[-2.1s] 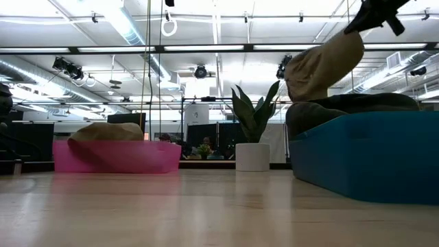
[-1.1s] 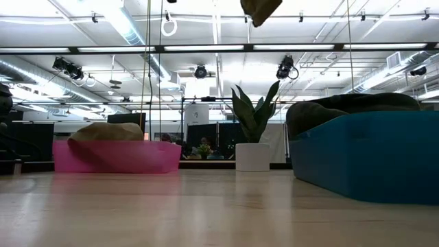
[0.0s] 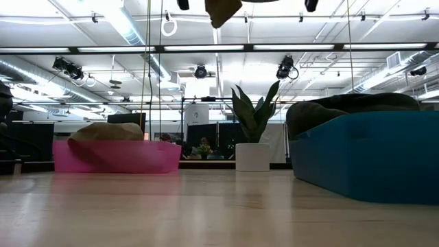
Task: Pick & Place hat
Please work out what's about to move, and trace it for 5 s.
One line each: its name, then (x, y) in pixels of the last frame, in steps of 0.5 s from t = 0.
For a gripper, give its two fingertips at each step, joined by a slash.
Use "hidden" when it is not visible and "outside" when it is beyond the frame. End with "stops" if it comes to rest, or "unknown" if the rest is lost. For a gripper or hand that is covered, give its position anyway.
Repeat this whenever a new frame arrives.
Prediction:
tan baseball cap: (240, 0) (233, 0) (219, 0) hidden hidden hidden hidden (204, 25) (179, 50) (153, 76) (128, 102)
robot's left gripper: outside outside outside outside outside outside outside outside (184, 22)/(185, 21) (167, 56)/(167, 55) (153, 70)/(154, 69)

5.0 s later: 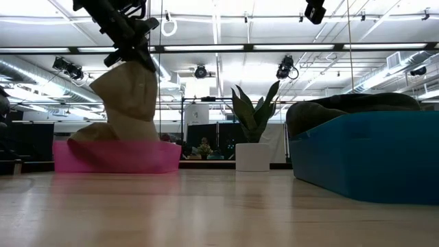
tan baseball cap: (128, 102) (130, 109) (132, 117) (131, 123) (119, 129) (117, 134) (122, 134) stops
robot's left gripper: (153, 70)/(154, 69) (158, 80)/(159, 79) (149, 99)/(151, 99) (126, 108)/(127, 108) (118, 115)/(120, 115) (114, 139)/(115, 140) (119, 136)/(130, 136) (124, 111)/(143, 105) (172, 39)/(175, 16) outside outside
robot's right gripper: outside outside outside outside outside outside outside outside (302, 32)/(306, 46) (331, 76)/(340, 82) (342, 104)/(357, 109)

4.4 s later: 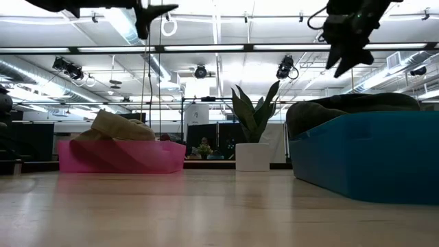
robot's left gripper: (178, 6)/outside outside stops
robot's right gripper: (327, 69)/(335, 77) (342, 100)/(355, 105) (341, 119)/(358, 123) (342, 126)/(360, 130) (352, 147)/(372, 151) (352, 155)/(373, 155) (354, 156)/(373, 156) (354, 161)/(373, 159) (354, 165)/(372, 163) (344, 165)/(363, 165) (346, 168)/(357, 168)

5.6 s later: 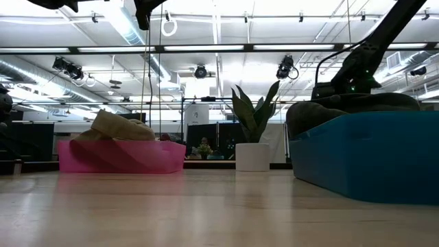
dark baseball cap: hidden hidden (324, 125) (317, 78) (313, 22) hidden hidden hidden hidden hidden hidden
robot's right gripper: (343, 170)/(356, 171) (351, 171)/(352, 171) (345, 126)/(345, 126) (325, 62)/(325, 62) outside outside outside outside outside outside outside

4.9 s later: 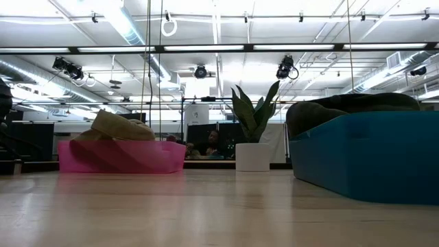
dark baseball cap: hidden hidden hidden hidden hidden hidden (232, 0) (233, 0) (240, 0) (267, 0) (282, 0)

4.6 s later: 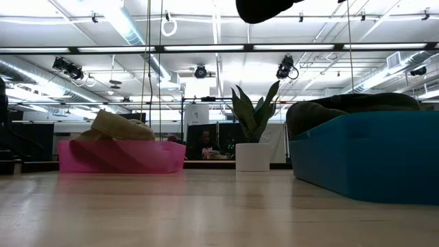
dark baseball cap: (273, 0) (285, 0) (322, 26) (359, 51) (381, 65) (385, 74) (377, 87) (368, 101) (365, 108) (368, 111) (370, 111)
robot's right gripper: outside outside outside outside outside (436, 3)/(435, 4) (395, 69)/(395, 70) (364, 92)/(363, 92) (346, 106)/(345, 106) (364, 108)/(356, 114) (382, 102)/(359, 119)

